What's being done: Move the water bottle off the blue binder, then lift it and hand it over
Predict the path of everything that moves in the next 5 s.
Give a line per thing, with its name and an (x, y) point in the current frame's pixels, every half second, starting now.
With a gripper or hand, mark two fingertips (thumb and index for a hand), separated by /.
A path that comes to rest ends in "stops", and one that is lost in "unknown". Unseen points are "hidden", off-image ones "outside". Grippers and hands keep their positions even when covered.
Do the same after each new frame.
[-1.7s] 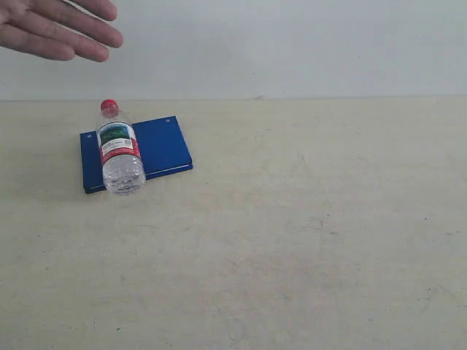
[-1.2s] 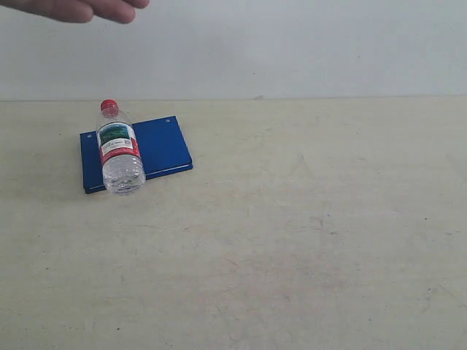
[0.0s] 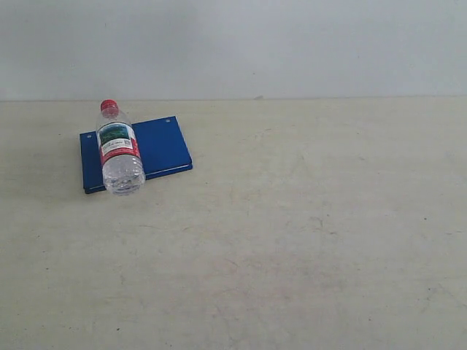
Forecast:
clear water bottle with red cap: (119, 149) (119, 149) (119, 149) (118, 149) (96, 176) (61, 220) (35, 243) (73, 178) (209, 126) (286, 128) (363, 130)
robot's right gripper: outside (189, 183)/(200, 178) (77, 86)/(126, 84) (76, 115)/(118, 112) (84, 143)/(115, 140) (33, 197)/(62, 188) (6, 239)/(31, 226) (21, 162)/(49, 146) (202, 112)/(230, 84) (366, 79)/(402, 69) outside

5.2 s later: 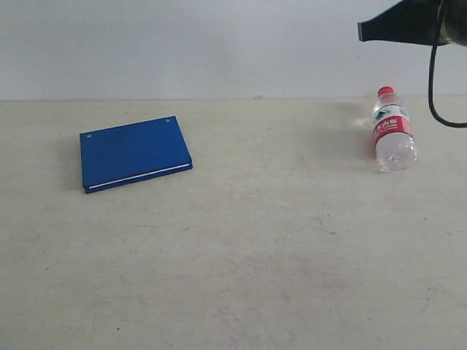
clear water bottle with red cap: (393, 131) (383, 129) (377, 130) (373, 92) (374, 76) (375, 65) (381, 66) (388, 77) stops
robot's right gripper: (401, 16)/(405, 15) (348, 58)/(383, 61) (348, 107)/(374, 115) (336, 77)/(356, 85) outside (356, 42)/(379, 34) (372, 45)/(396, 43) outside outside (466, 35)/(466, 35) (283, 228)/(305, 236)

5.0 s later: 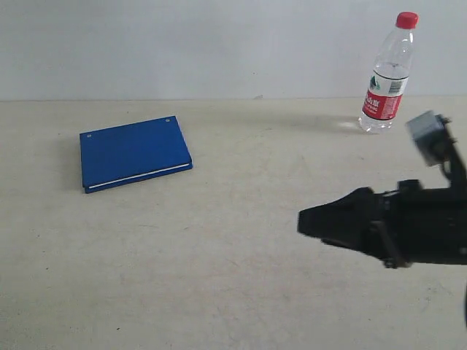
blue binder: (135, 154) (135, 154) (135, 154) (135, 154) (135, 154) (143, 162) (181, 198) (226, 241) stops
robot's left gripper: outside outside (46, 141)/(84, 139) (89, 112)/(120, 111) (106, 118)/(109, 118) (109, 124)/(112, 124) (179, 183)/(180, 183) (185, 139)/(187, 139) (158, 143)/(181, 140) (160, 132)/(180, 127) (119, 76)/(143, 76)
robot's right gripper: (296, 221)/(317, 231) (164, 227)/(189, 234) (164, 214)/(190, 221) (157, 255)/(179, 250) (162, 264)/(164, 263) (163, 226)/(164, 226) (201, 209)/(201, 209) (219, 202)/(219, 202) (170, 258)/(196, 248) (232, 159)/(241, 162) (377, 141)/(380, 135)

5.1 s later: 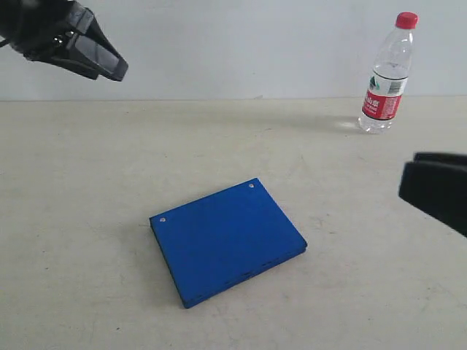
blue binder: (226, 241) (226, 241) (226, 241) (226, 241) (226, 241) (226, 241) (209, 225) (209, 224) (191, 195) (183, 187) (191, 190)
robot's left gripper: (104, 74)/(130, 76) (99, 117)/(128, 119) (148, 165)/(170, 167) (155, 165)/(175, 169) (156, 181)/(174, 188) (146, 165)/(166, 173) (153, 170)/(171, 177) (153, 169)/(172, 176) (146, 160)/(166, 164) (146, 171)/(157, 179) (155, 145)/(164, 156)
robot's right gripper: (398, 180)/(405, 173) (390, 268)/(418, 273) (345, 256)/(370, 281) (284, 257)/(301, 283) (235, 250)/(249, 254) (227, 294)/(265, 284) (185, 211)/(222, 218) (199, 169)/(232, 186) (198, 195)/(199, 195) (194, 207)/(194, 207) (212, 215)/(212, 215)

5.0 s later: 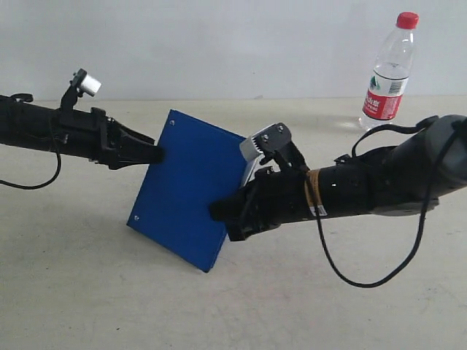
blue binder: (191, 190) (201, 194) (201, 193) (202, 187) (180, 134) (171, 92) (162, 49) (270, 14) (238, 53) (348, 19) (330, 4)
human hand: outside outside outside outside outside outside outside outside (136, 34)/(172, 79) (196, 7)/(221, 16) outside
robot's left gripper: (155, 145)/(164, 156) (162, 142)/(169, 161) (191, 154)/(195, 169) (195, 155)/(198, 164) (170, 111)/(176, 117) outside/(155, 5) outside (103, 3)/(142, 15) outside outside outside
robot's right gripper: (212, 215)/(212, 215) (226, 225)/(227, 224) (228, 218)/(228, 217) (233, 211)/(240, 199) (337, 153)/(356, 142) (417, 48)/(418, 48) outside outside outside outside outside

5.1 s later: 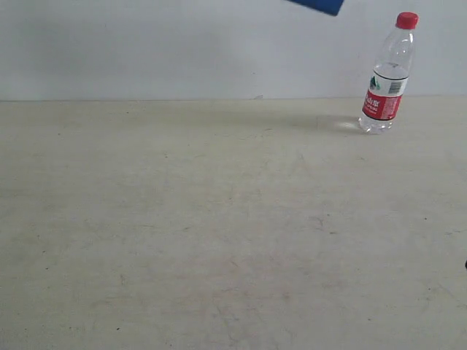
blue binder: (317, 4) (157, 39) (151, 71) (169, 71) (157, 59) (120, 35) (92, 13) (88, 13) (62, 55) (78, 62) (95, 68)
human hand: outside (125, 9)/(142, 56) (120, 45)/(135, 87) (138, 43)/(152, 86) outside outside outside outside outside outside (49, 35)/(71, 85)
robot's right gripper: outside (438, 301)/(439, 300) outside outside outside stops

